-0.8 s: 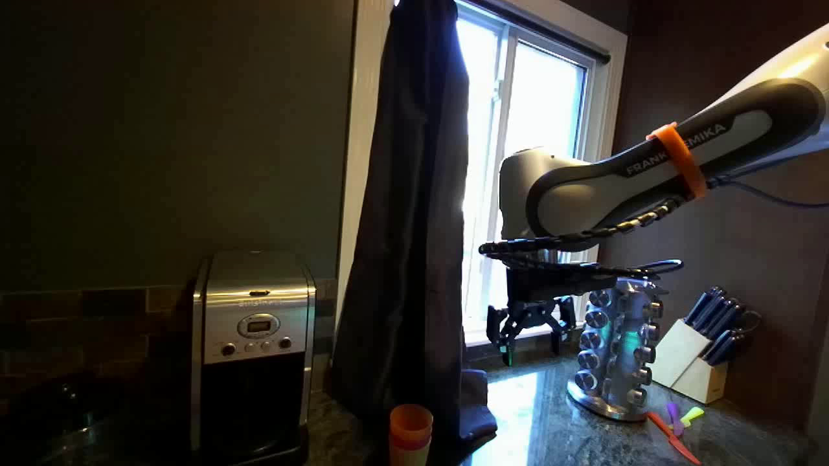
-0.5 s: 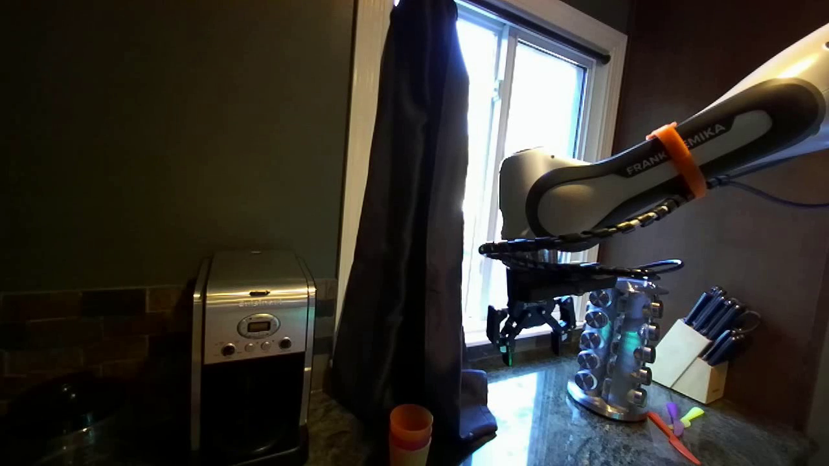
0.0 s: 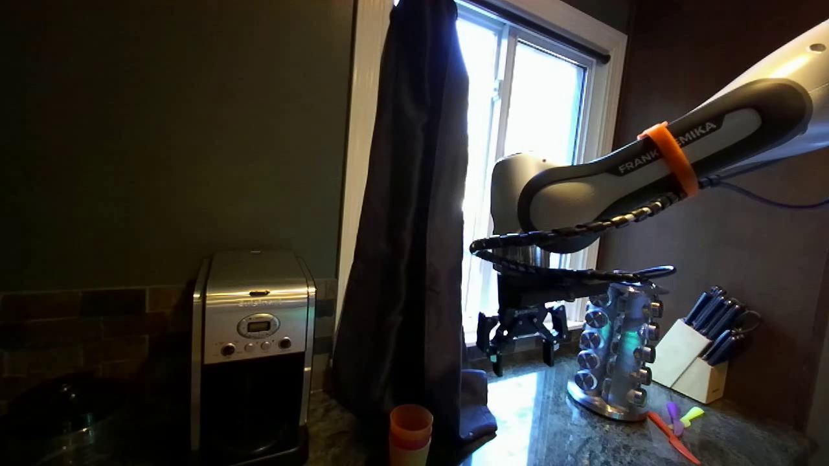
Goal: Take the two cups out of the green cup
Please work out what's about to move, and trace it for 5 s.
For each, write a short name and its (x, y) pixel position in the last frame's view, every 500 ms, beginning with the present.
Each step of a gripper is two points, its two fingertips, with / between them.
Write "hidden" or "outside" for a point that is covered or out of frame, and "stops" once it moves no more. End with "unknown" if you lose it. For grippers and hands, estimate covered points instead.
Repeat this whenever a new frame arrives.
nested orange and pink cups: (411, 439) (411, 439) (411, 439) (411, 439) (411, 439) (411, 439) (411, 439) (404, 435) (402, 425) (411, 406) (418, 390)
gripper: (549, 363)/(502, 373) (504, 379)/(455, 379) (470, 397)/(428, 393) (454, 407)/(427, 404) (449, 418)/(427, 417) (444, 422)/(430, 421) (441, 424)/(425, 423) (431, 424)/(429, 424) (425, 412)/(423, 411) (435, 391)/(432, 391) (446, 371)/(444, 370)

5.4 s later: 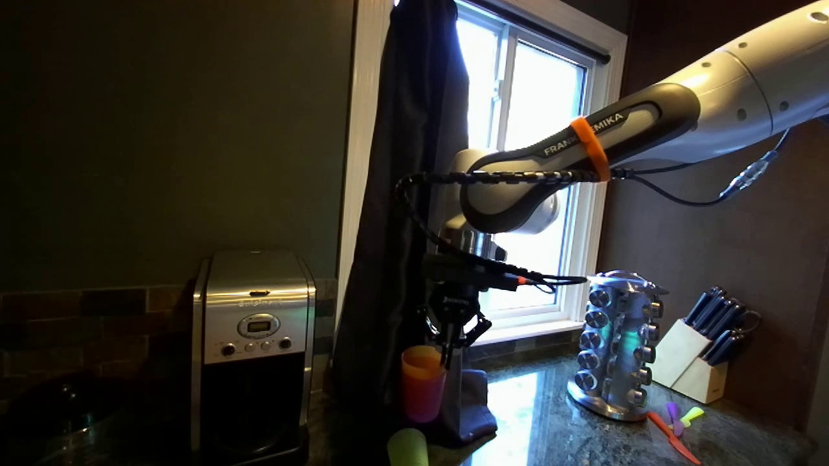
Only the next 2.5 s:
nested orange and pink cups: (422, 382) (405, 406) (372, 435) (342, 458) hidden hidden
green cup: (409, 460) (404, 463) (393, 463) (380, 463) hidden hidden
gripper: (448, 366)/(446, 366) (434, 384)/(432, 384) (399, 410)/(397, 410) (369, 454)/(367, 454) outside (363, 462)/outside

